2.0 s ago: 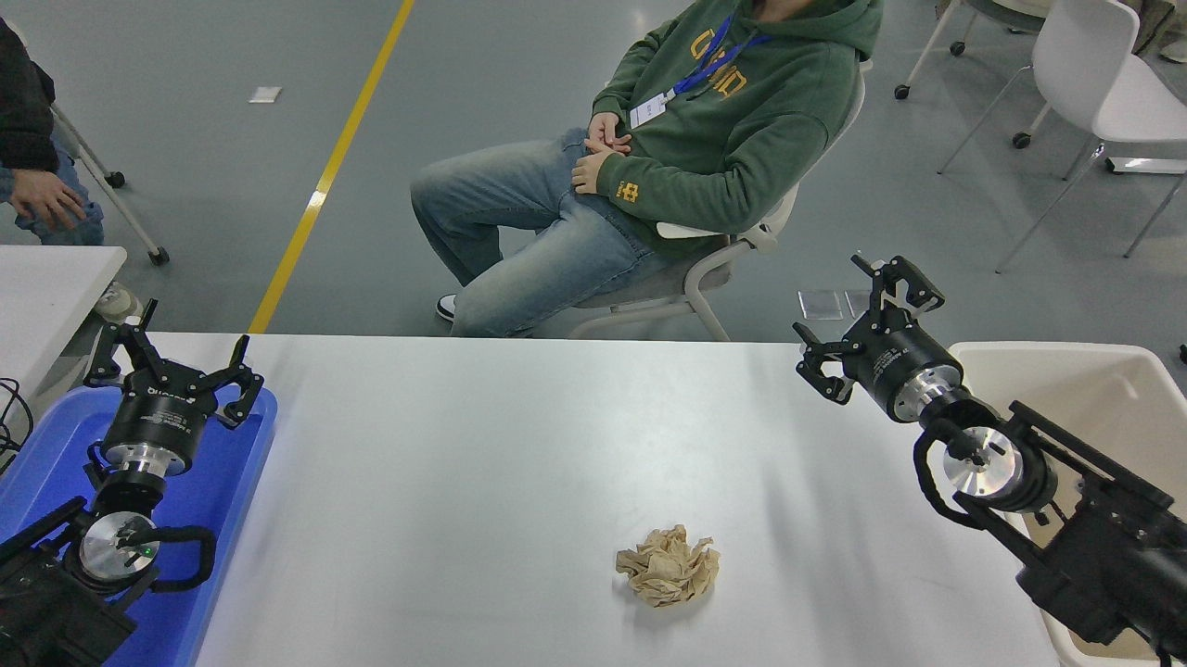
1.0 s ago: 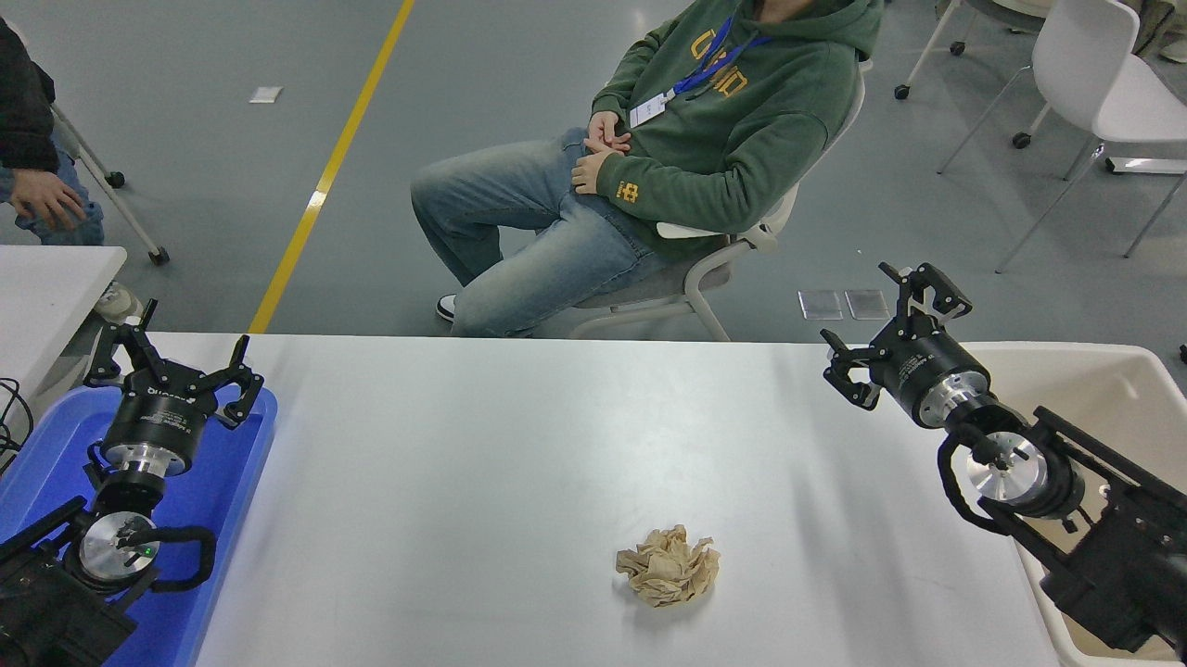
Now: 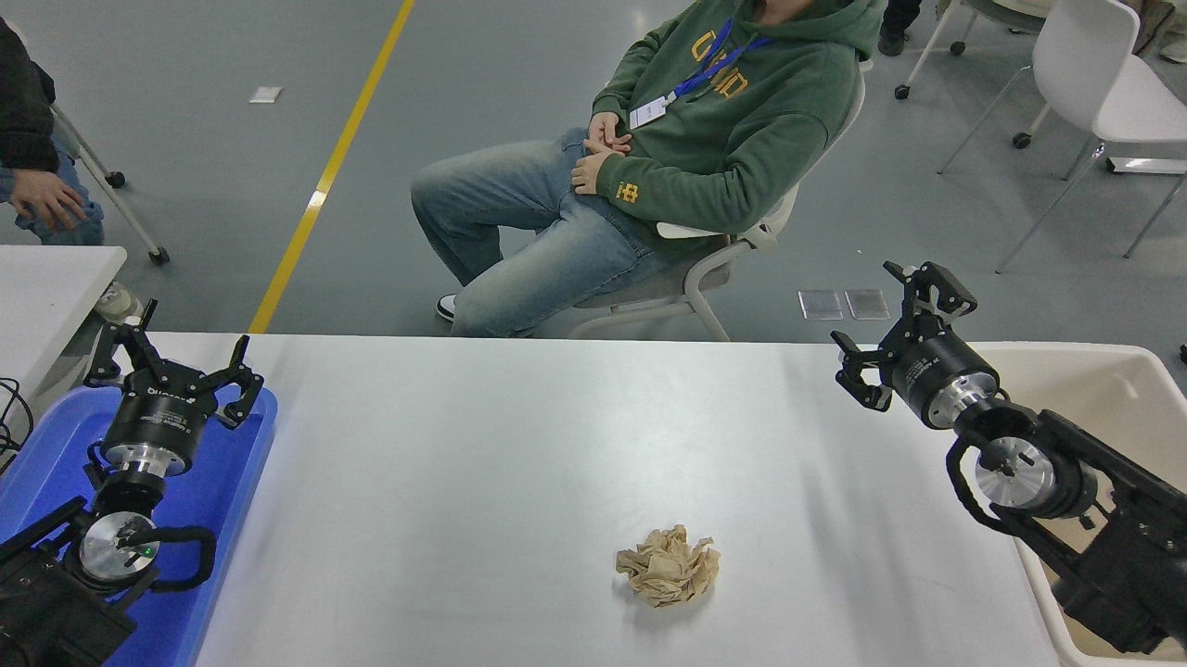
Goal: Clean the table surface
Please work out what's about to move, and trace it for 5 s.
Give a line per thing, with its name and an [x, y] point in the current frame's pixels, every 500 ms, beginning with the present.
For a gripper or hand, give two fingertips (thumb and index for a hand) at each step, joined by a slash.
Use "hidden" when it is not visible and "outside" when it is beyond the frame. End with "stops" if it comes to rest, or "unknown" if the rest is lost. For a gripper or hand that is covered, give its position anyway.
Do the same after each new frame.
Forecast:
right gripper: [833, 333]/[885, 263] [849, 332]/[901, 261] [911, 344]/[925, 267] [918, 402]/[888, 348] [819, 466]/[809, 443] [753, 524]/[744, 515] [704, 553]/[689, 540] [671, 575]/[662, 557] [661, 597]/[658, 580] [665, 594]/[661, 578] [681, 579]/[672, 564]
left hand of person in green hoodie: [612, 135]/[627, 150] [612, 135]/[627, 150] [610, 135]/[625, 150] [612, 135]/[627, 150] [624, 137]/[626, 150] [629, 137]/[625, 150] [629, 137]/[625, 150] [681, 74]/[686, 89] [735, 9]/[749, 27] [734, 11]/[748, 31] [733, 14]/[746, 37]
right hand of person in green hoodie: [588, 143]/[577, 163] [588, 143]/[577, 163] [586, 143]/[577, 163] [588, 143]/[577, 163] [672, 66]/[652, 69] [737, 29]/[711, 18] [758, 27]/[729, 10] [756, 27]/[731, 13] [756, 29]/[735, 18] [756, 34]/[733, 26] [754, 42]/[727, 40]

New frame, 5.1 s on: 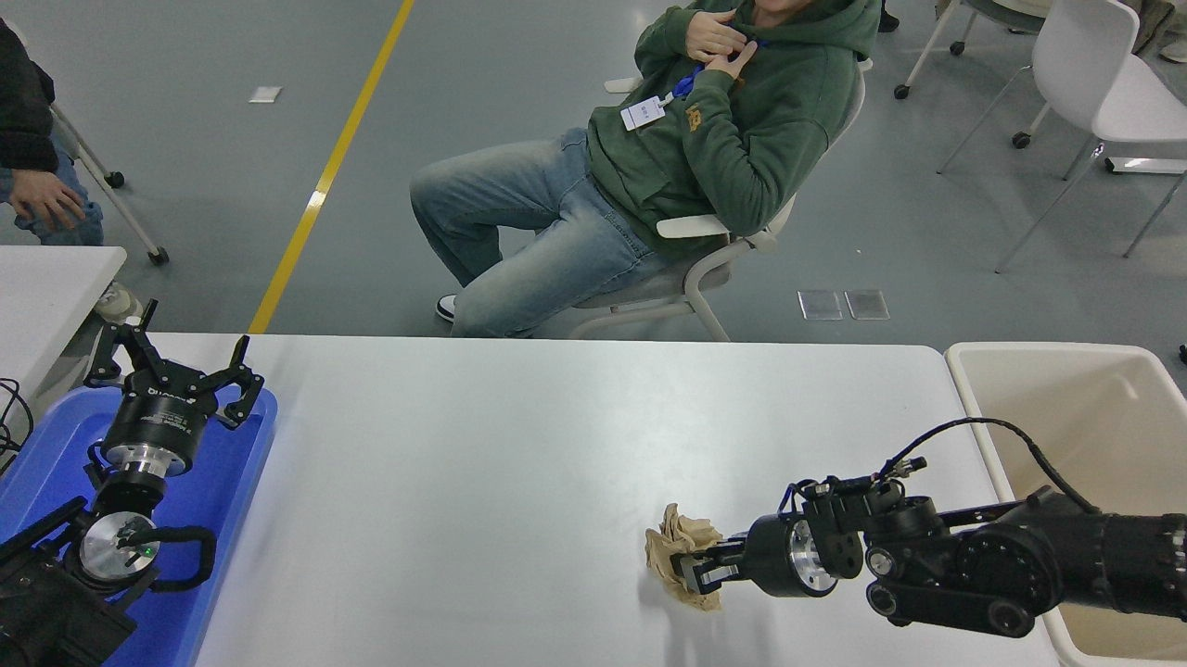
crumpled brown paper ball: [684, 558] [734, 449] [809, 330] [847, 291] [872, 267] [877, 261] [943, 258] [1113, 268] [1168, 317] [1169, 333] [1151, 360]
right gripper: [686, 574]/[675, 560] [723, 451]/[721, 444] [800, 331]/[803, 322] [837, 291]/[841, 282] [861, 267]/[866, 258] [866, 261]/[873, 252] [931, 259]/[939, 250] [1100, 270]/[1109, 259] [1160, 304]/[1164, 291] [1158, 311]/[1170, 302] [1158, 315]/[1174, 306]
left hand of person in green hoodie: [733, 15]/[746, 39] [621, 134]/[613, 162] [616, 137]/[606, 165] [616, 137]/[606, 165] [616, 137]/[606, 165] [607, 146]/[603, 165] stops
right hand of person in green hoodie: [753, 44]/[725, 44] [630, 121]/[615, 134] [623, 128]/[608, 139] [623, 128]/[608, 139] [623, 128]/[608, 139] [651, 106]/[634, 121] [673, 71]/[656, 79] [648, 47]/[635, 49] [654, 50]/[640, 54] [658, 45]/[643, 43] [664, 44]/[647, 43]

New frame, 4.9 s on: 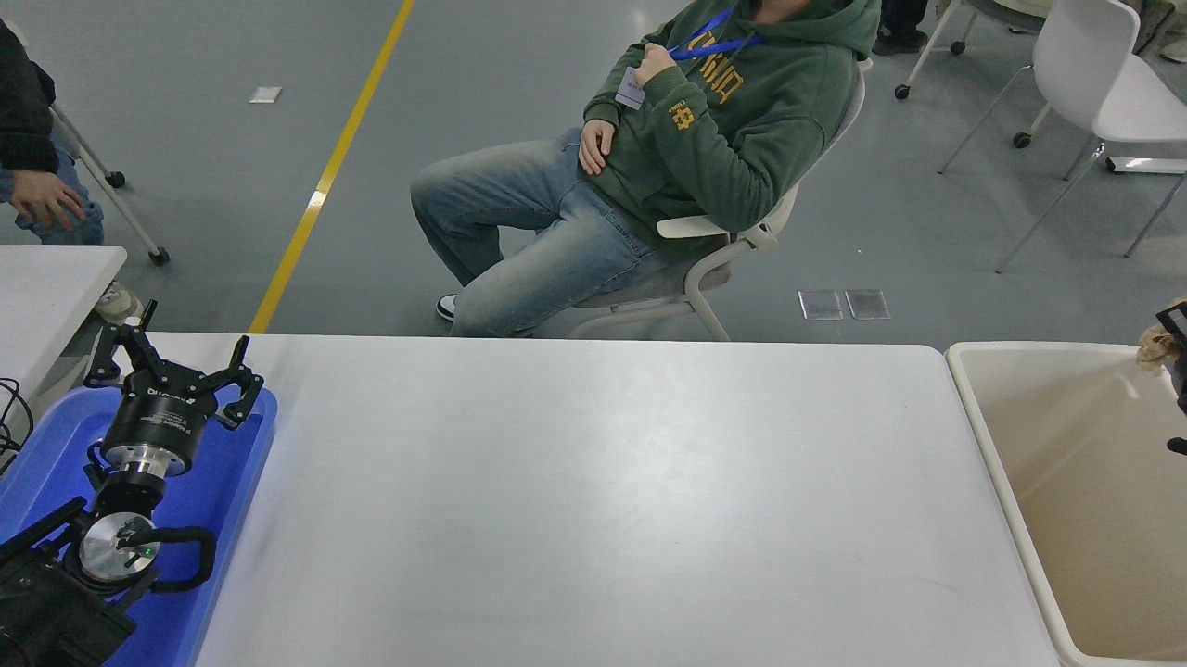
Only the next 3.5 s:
crumpled brown paper ball: [1170, 341] [1047, 462] hidden hidden hidden hidden hidden hidden
right gripper: [1159, 317]/[1174, 308] [1150, 304]/[1176, 295] [1138, 300]/[1164, 291] [1094, 291]/[1118, 283] [1022, 290]/[1043, 269] [898, 324]/[922, 258] [809, 321]/[845, 248] [766, 317]/[813, 250]
right hand of person in green hoodie: [660, 48]/[645, 46] [682, 19]/[655, 26] [656, 55]/[641, 56] [649, 53]/[634, 51] [655, 55]/[640, 57] [655, 51]/[638, 53] [651, 51]/[635, 53] [661, 54]/[645, 60]
hand of person in black top: [83, 200]/[80, 221] [83, 200]/[80, 221] [83, 200]/[80, 221] [83, 200]/[80, 221] [83, 200]/[80, 221] [83, 200]/[80, 221] [66, 188]/[58, 205] outside

